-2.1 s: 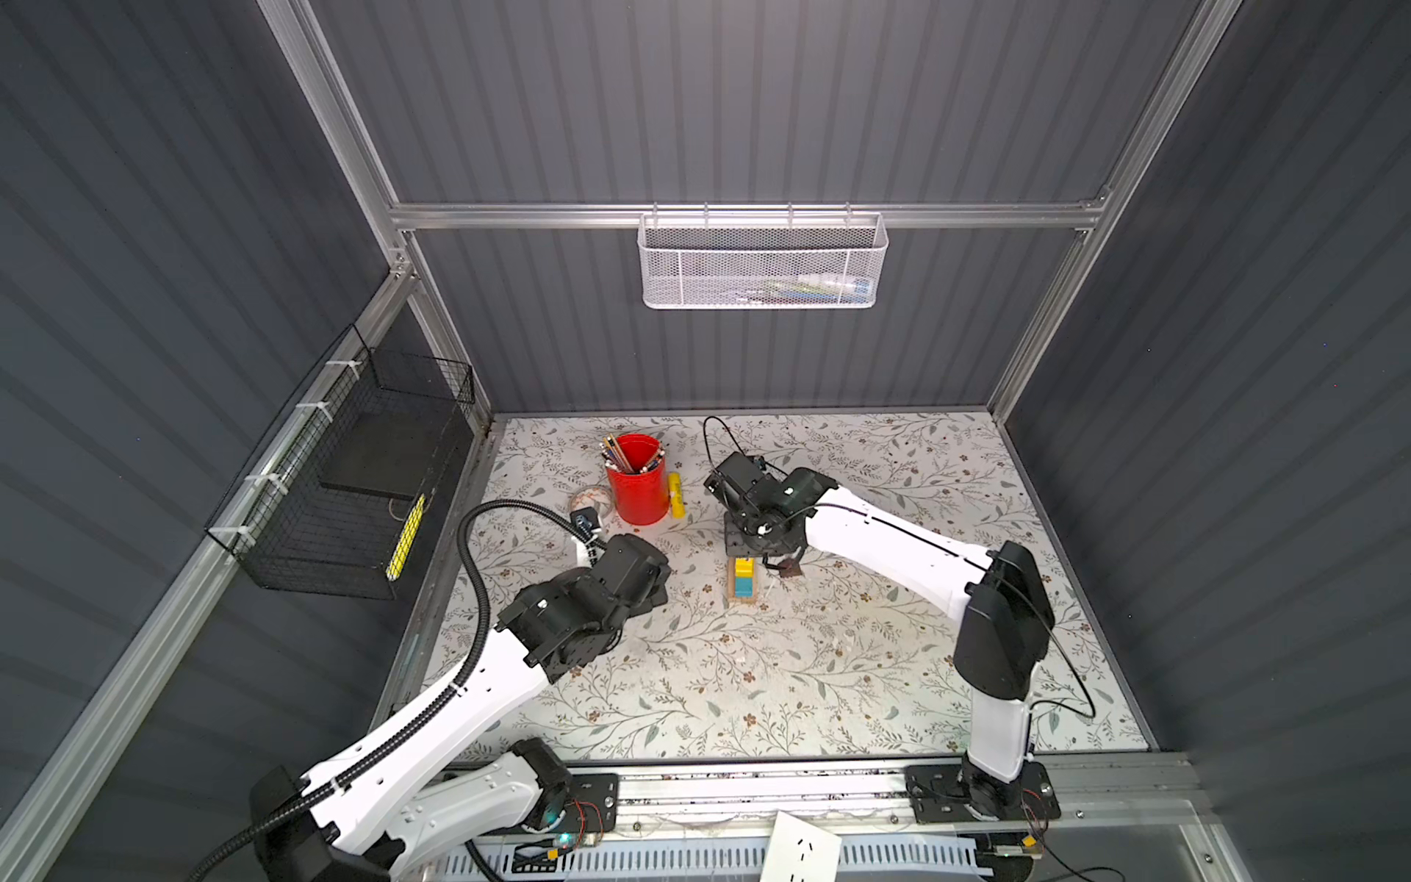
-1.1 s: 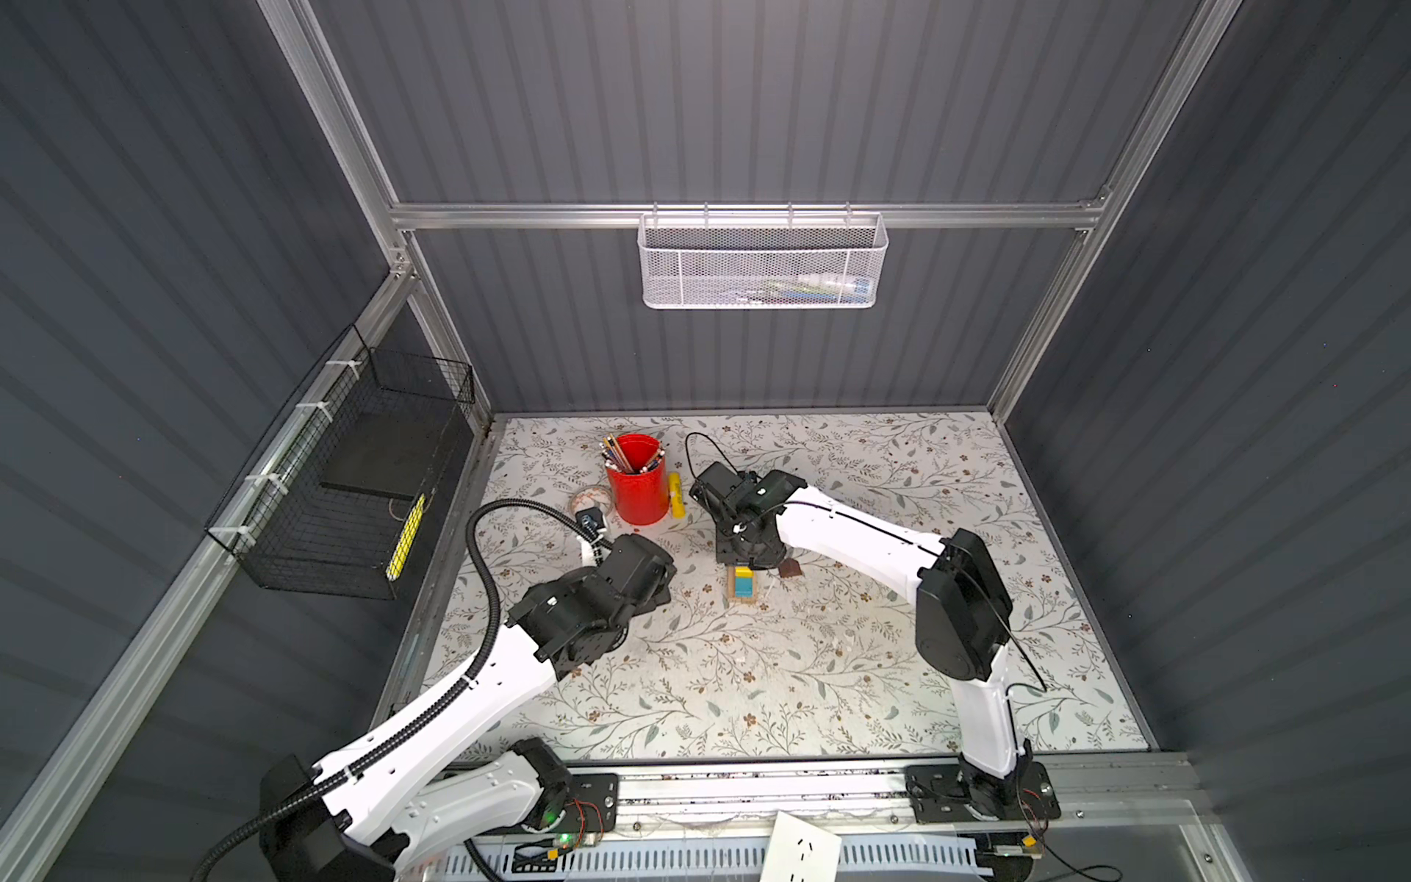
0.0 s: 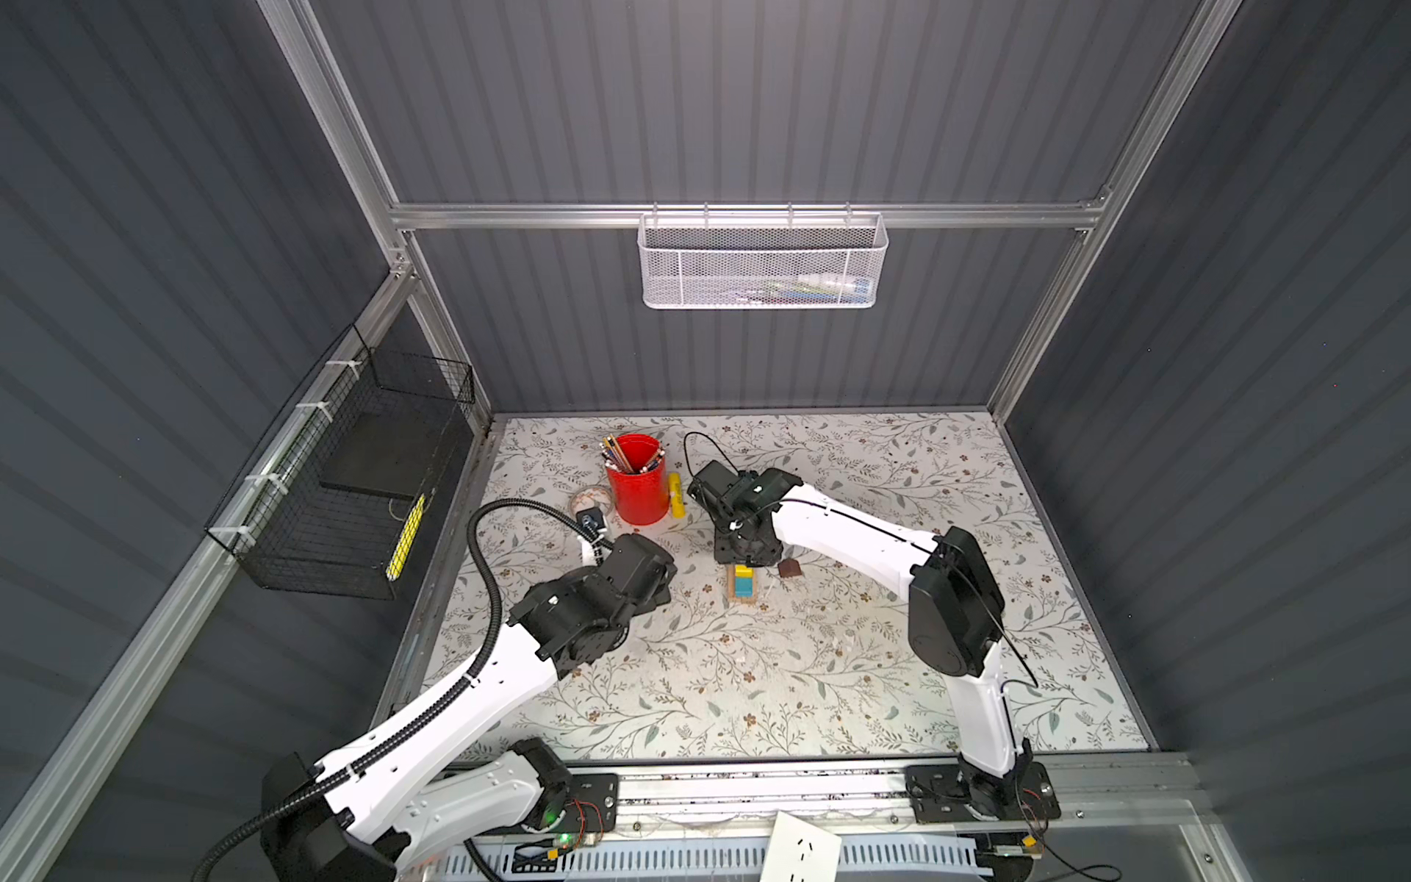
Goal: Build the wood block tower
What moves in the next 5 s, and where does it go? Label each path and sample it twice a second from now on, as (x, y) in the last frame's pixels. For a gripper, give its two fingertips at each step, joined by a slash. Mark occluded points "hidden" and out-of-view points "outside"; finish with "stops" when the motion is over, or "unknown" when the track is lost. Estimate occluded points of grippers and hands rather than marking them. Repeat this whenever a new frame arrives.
dark brown wooden block: (789, 569) (789, 569) (789, 569) (789, 569) (789, 569) (789, 569) (789, 569) (788, 567) (789, 553) (793, 540) (794, 536)
robot's left gripper: (588, 586)/(650, 568) (588, 586)/(650, 568) (588, 586)/(650, 568) (587, 586)/(649, 568) (587, 582)/(649, 566) (615, 570)/(676, 560) (631, 561)/(691, 551) stops
robot's right gripper: (729, 553)/(756, 554) (729, 552)/(755, 554) (732, 556)/(754, 558) (730, 556)/(756, 558) (734, 539)/(774, 540) (797, 563)/(839, 558) (794, 584)/(831, 573) (788, 577)/(823, 565) (788, 566)/(822, 554) (790, 548)/(814, 541) (793, 548)/(807, 543)

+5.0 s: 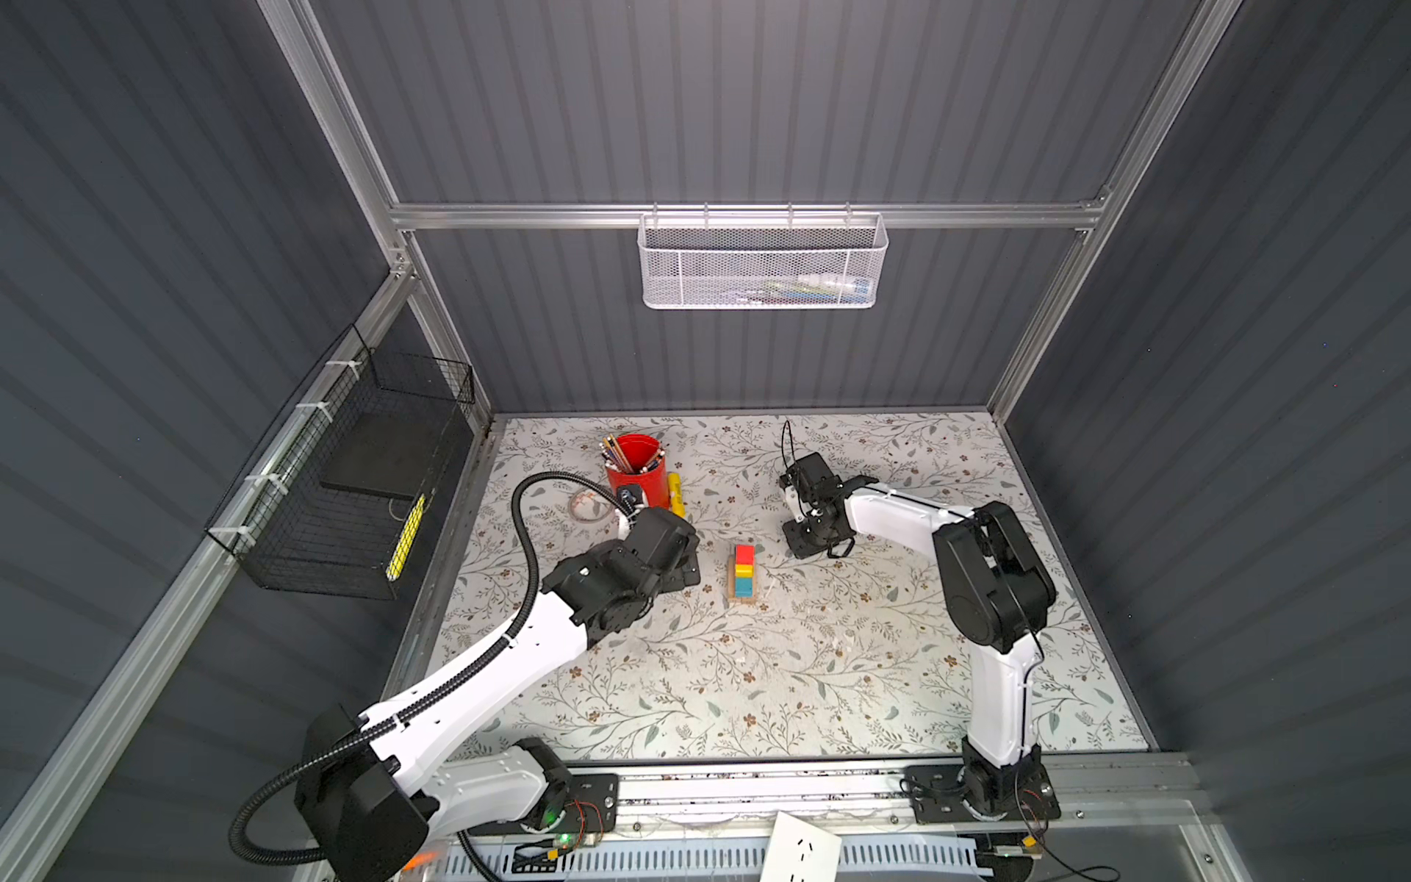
dark brown wooden block: (794, 536) (802, 536) (791, 520) (745, 529) (745, 542) stops
robot's left gripper: (624, 560)/(685, 550) (623, 560)/(684, 550) (607, 564)/(669, 552) (581, 589)/(644, 574) (582, 591)/(646, 577) (583, 590)/(646, 576) (582, 591)/(646, 576) (582, 590)/(645, 576) (582, 590)/(645, 575) (582, 591)/(645, 576) (567, 572)/(630, 557)
robot's right gripper: (793, 548)/(807, 543) (799, 544)/(813, 538) (783, 526)/(794, 515) (742, 540)/(747, 524) (742, 553)/(745, 537) (744, 558)/(745, 542) (743, 560)/(744, 544) (741, 559)/(743, 543) (741, 560)/(743, 541) (737, 558)/(741, 530) (815, 513)/(859, 484)

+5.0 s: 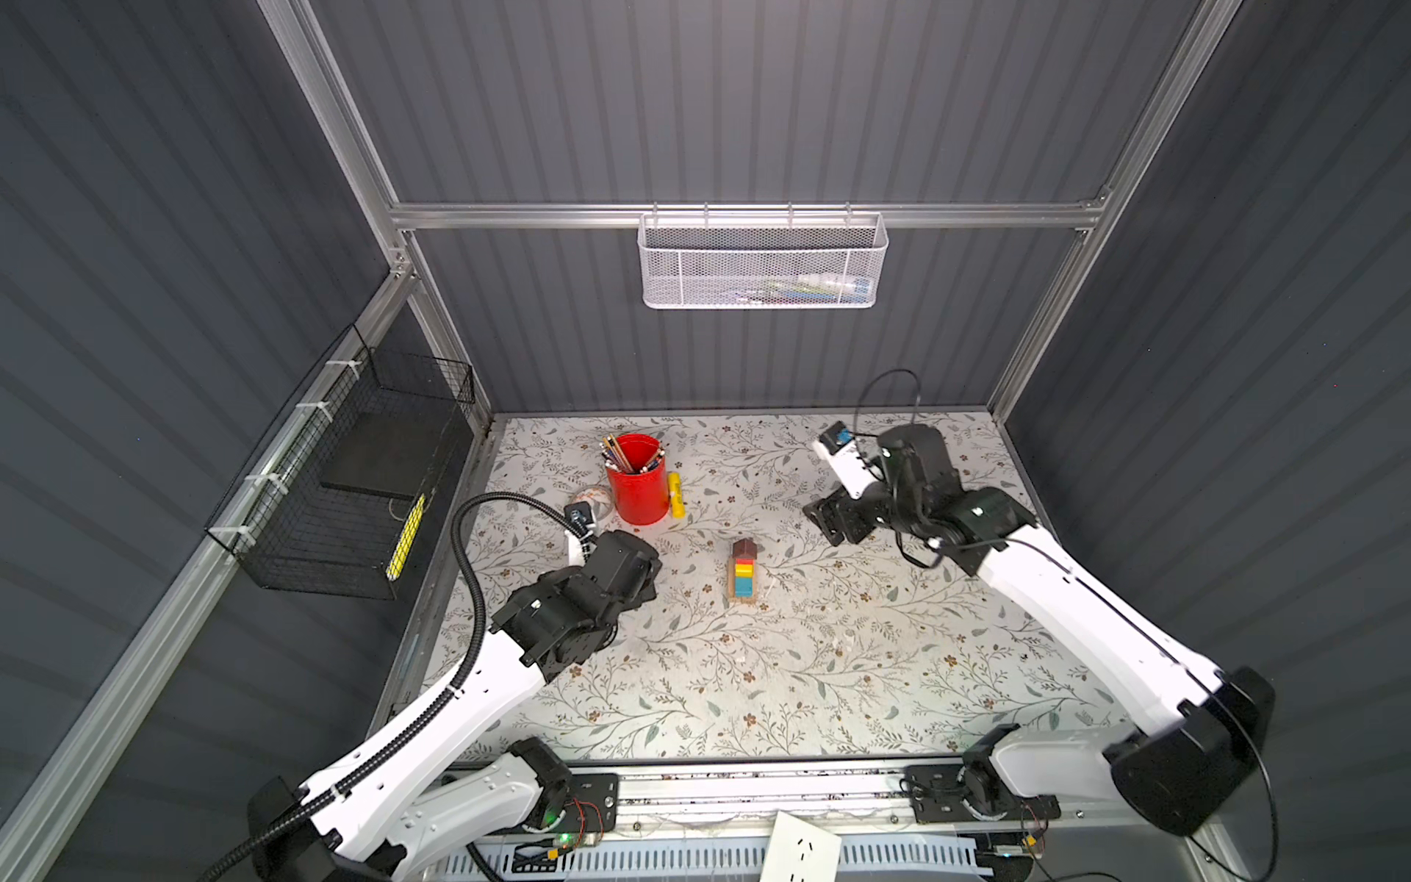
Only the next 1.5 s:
robot's left gripper: (569, 576)/(633, 561) (515, 573)/(569, 558) (542, 547)/(594, 541) (532, 540)/(585, 530)
robot's right gripper: (805, 511)/(845, 481) (939, 551)/(996, 567) (921, 528)/(974, 536) (923, 519)/(976, 527)

